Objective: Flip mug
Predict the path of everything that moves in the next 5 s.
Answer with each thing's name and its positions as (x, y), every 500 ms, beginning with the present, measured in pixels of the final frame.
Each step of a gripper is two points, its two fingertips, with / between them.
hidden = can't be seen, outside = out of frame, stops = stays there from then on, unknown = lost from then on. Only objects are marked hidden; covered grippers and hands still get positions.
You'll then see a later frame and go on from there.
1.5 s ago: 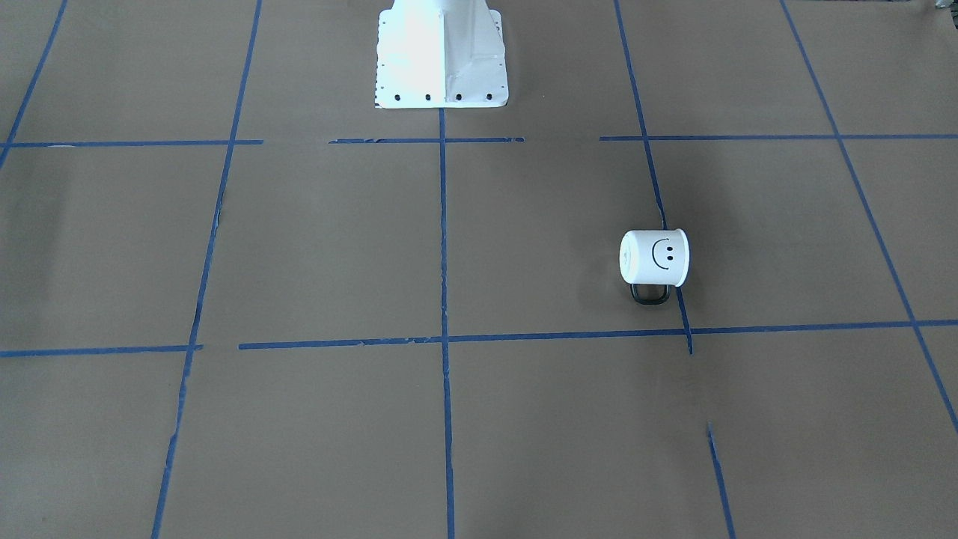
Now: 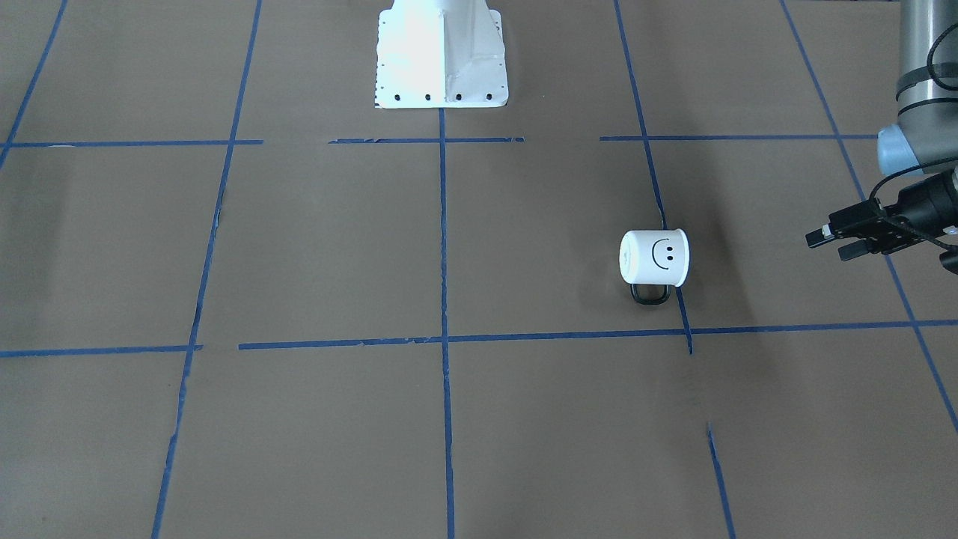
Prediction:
white smiley mug with black handle: (654, 260) (654, 260) (654, 260) (654, 260) (654, 260) (654, 260) (654, 260) (654, 260) (649, 248) (642, 231) (635, 213)
robot's left gripper: (839, 256)/(809, 243) (816, 267)/(783, 250) (775, 272)/(744, 254) (747, 267)/(723, 250) (717, 262)/(697, 248) (692, 263)/(676, 251) (680, 263)/(663, 251) (668, 259)/(652, 248) (656, 256)/(649, 252) (642, 239)/(641, 238) (627, 208)/(626, 208)

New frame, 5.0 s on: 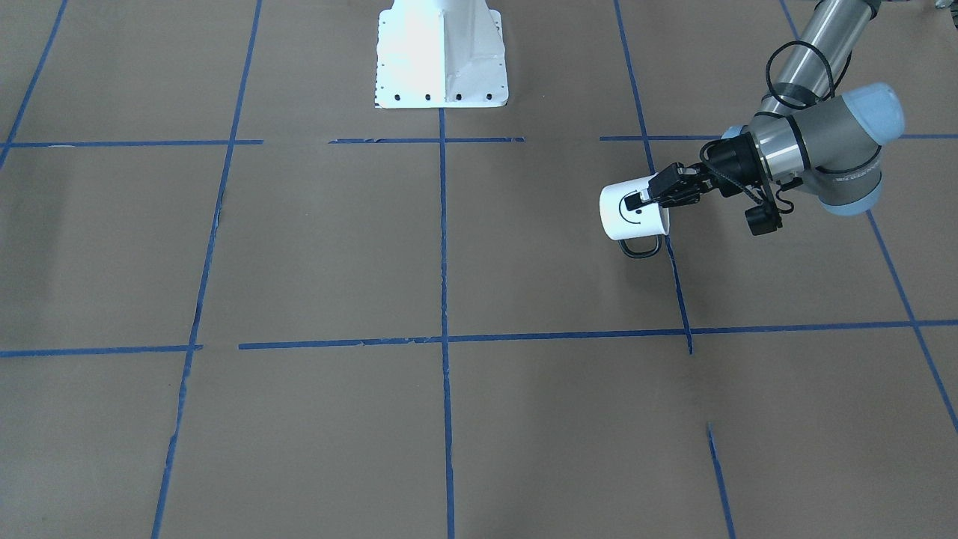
white smiley mug with black handle: (635, 213) (615, 219) (577, 228) (530, 239) (497, 248) (477, 256) (458, 265) (450, 266) stops
robot's left gripper: (626, 208)/(626, 207) (608, 209)/(606, 208) (564, 222)/(562, 221) (499, 232)/(496, 231) (458, 244)/(454, 244) (423, 265)/(420, 264) (429, 268)/(426, 268) (424, 266)/(421, 265) (422, 268)/(418, 267) (444, 268)/(398, 261) (442, 260)/(388, 251)

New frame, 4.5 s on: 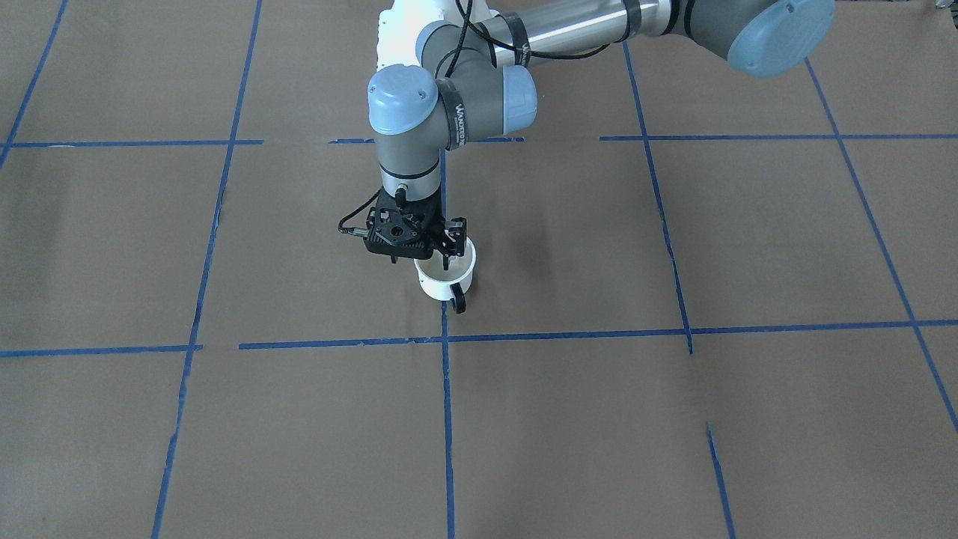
robot's left gripper: (443, 268)/(400, 262) (442, 261)/(388, 252) (460, 222)/(396, 212) (595, 211)/(515, 198) (805, 269)/(722, 245) outside outside outside outside outside outside

